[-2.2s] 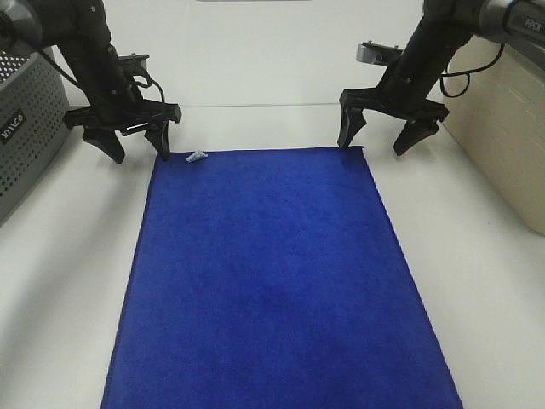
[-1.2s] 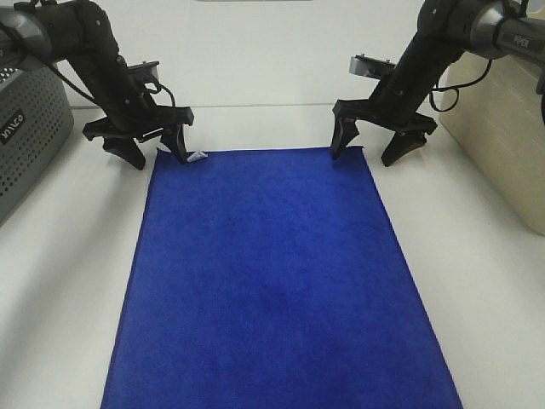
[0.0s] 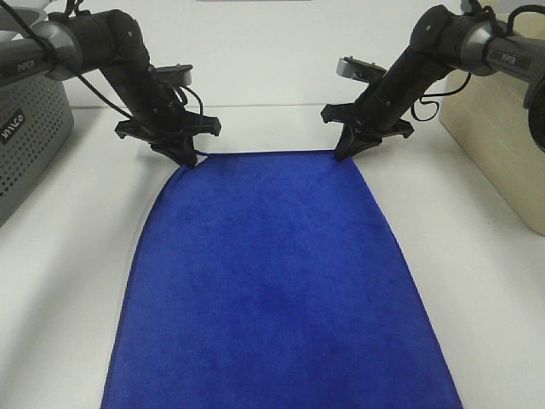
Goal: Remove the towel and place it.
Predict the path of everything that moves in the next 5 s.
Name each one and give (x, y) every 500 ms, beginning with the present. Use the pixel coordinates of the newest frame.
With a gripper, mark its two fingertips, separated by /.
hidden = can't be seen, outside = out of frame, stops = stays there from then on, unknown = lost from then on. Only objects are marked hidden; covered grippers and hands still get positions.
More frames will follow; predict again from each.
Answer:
blue towel: (275, 295) (275, 282) (274, 267) (273, 256) (272, 254) (272, 254) (272, 258) (272, 262) (272, 266) stops
left gripper: (189, 165)/(194, 164) (189, 139)/(195, 138) (194, 100)/(200, 98) (193, 78)/(199, 76) (192, 82)/(199, 79) (193, 87)/(199, 85) (195, 94)/(202, 92) (197, 103)/(204, 101) (196, 114)/(205, 113) (181, 101)/(204, 106) (129, 70)/(181, 85)
right gripper: (337, 158)/(342, 158) (337, 126)/(342, 126) (341, 98)/(347, 98) (340, 76)/(346, 76) (339, 72)/(345, 72) (338, 70)/(344, 70) (337, 83)/(343, 83) (336, 93)/(342, 94) (332, 94)/(343, 94) (330, 82)/(358, 79) (338, 52)/(385, 55)

